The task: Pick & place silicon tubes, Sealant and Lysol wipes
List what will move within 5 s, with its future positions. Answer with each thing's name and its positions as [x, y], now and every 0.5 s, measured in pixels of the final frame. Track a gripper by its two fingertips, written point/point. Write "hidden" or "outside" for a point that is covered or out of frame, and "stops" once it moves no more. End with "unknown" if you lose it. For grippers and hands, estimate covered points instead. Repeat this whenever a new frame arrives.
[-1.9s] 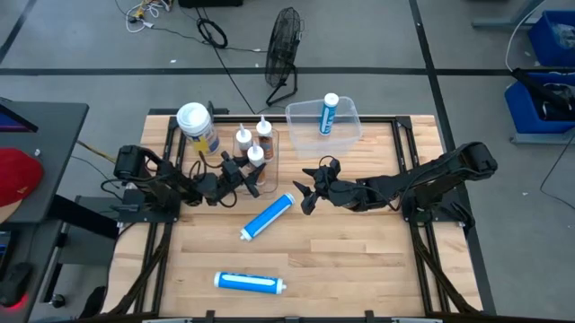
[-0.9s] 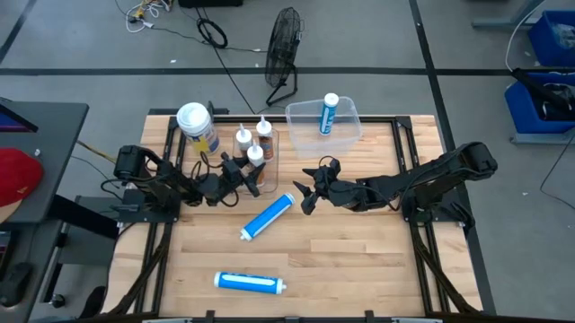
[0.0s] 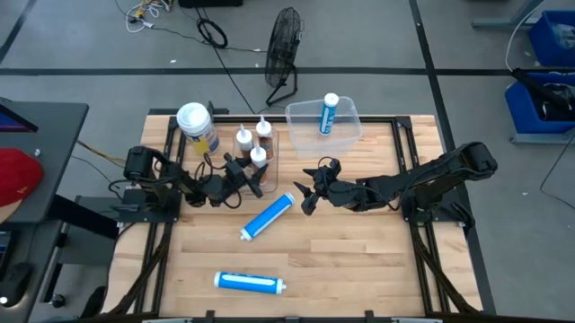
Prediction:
robot's left gripper: [259, 155]/[268, 165] [257, 156]/[269, 168] [251, 155]/[264, 169] [242, 166]/[256, 180] [226, 194]/[238, 211] [223, 204]/[234, 223] stops
robot's right gripper: [294, 182]/[303, 170] [294, 182]/[303, 170] [294, 184]/[302, 172] [291, 195]/[297, 182] [290, 208]/[291, 192] [278, 222]/[275, 205] [272, 229]/[264, 215] [270, 225]/[263, 211] [265, 239]/[257, 225] [266, 242]/[259, 228] [267, 244]/[262, 232]

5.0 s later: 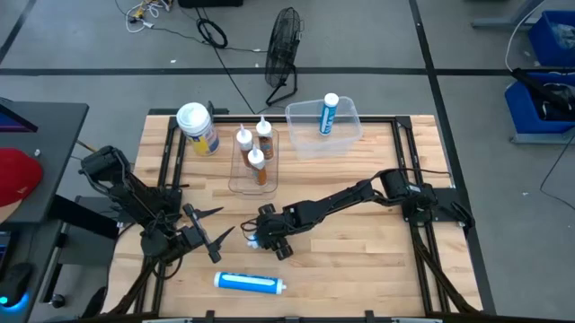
blue silicone tube: [270, 226] [297, 200] [324, 174] [336, 160] [329, 164] [321, 169] [314, 171] [302, 171] [289, 170] stops
robot's left gripper: [224, 208]/[234, 227] [224, 208]/[235, 227] [224, 208]/[235, 227] [224, 208]/[234, 227] [234, 210]/[242, 230] [260, 195]/[265, 217] [293, 178]/[298, 201] [300, 166]/[301, 187] [299, 168]/[300, 188] [299, 172]/[300, 187] [298, 174]/[299, 189]
robot's right gripper: [267, 244]/[262, 232] [273, 246]/[269, 234] [308, 191]/[311, 175] [326, 151]/[338, 140] [314, 159]/[318, 143] [318, 175]/[317, 157] [312, 178]/[310, 159] [298, 175]/[294, 156] [284, 176]/[280, 158] [282, 177]/[278, 159] [277, 177]/[273, 153]

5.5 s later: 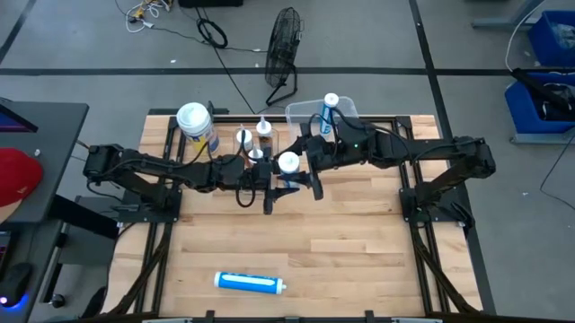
blue silicone tube: [289, 172] [291, 170] [309, 156] [311, 125] [306, 111] [302, 113] [303, 118] stops
robot's left gripper: [298, 173]/[299, 188] [296, 170]/[298, 186] [294, 165]/[298, 182] [288, 180]/[292, 198] [278, 191]/[282, 208] [269, 188]/[276, 204] stops
robot's right gripper: [276, 177]/[273, 158] [279, 173]/[277, 157] [297, 158]/[298, 142] [306, 112]/[313, 100] [295, 99]/[304, 90] [292, 101]/[300, 94] [294, 107]/[302, 100] [293, 112]/[301, 104] stops

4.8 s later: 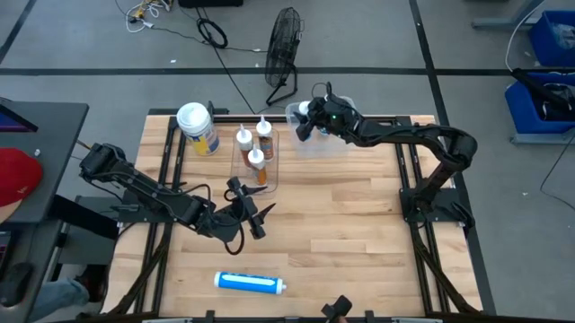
robot's right gripper: [294, 113]/[302, 105] [294, 113]/[302, 104] [293, 111]/[301, 102] [300, 110]/[310, 103] [309, 110]/[320, 106] [302, 110]/[313, 105] [297, 110]/[308, 105] [296, 111]/[308, 105] [294, 113]/[309, 105] [289, 107]/[305, 97] [292, 105]/[308, 92]

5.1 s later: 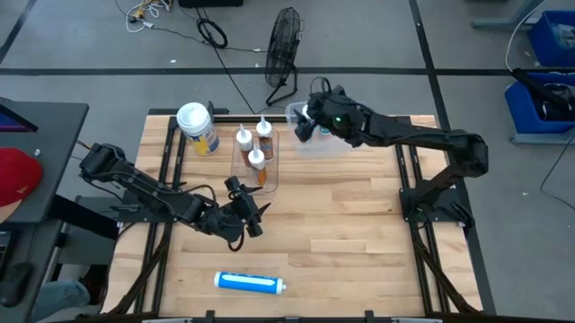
blue silicone tube: [250, 283] [250, 283] [250, 283] [250, 283] [250, 283] [251, 281] [252, 278] [253, 276] [252, 263] [248, 236] [246, 219]
robot's left gripper: [263, 187]/[270, 202] [260, 233]/[255, 250] [235, 260]/[228, 279] [226, 268]/[223, 288] [226, 267]/[223, 286] [228, 266]/[225, 284] [231, 264]/[227, 282] [232, 265]/[228, 279] [236, 258]/[233, 272] [239, 223]/[240, 236] [235, 217]/[238, 230]
robot's right gripper: [294, 110]/[309, 95] [301, 175]/[306, 155] [305, 219]/[307, 199] [303, 222]/[305, 201] [301, 221]/[304, 201] [301, 221]/[304, 201] [301, 221]/[304, 201] [301, 221]/[304, 201] [301, 221]/[304, 202] [304, 221]/[309, 202] [304, 219]/[309, 201]

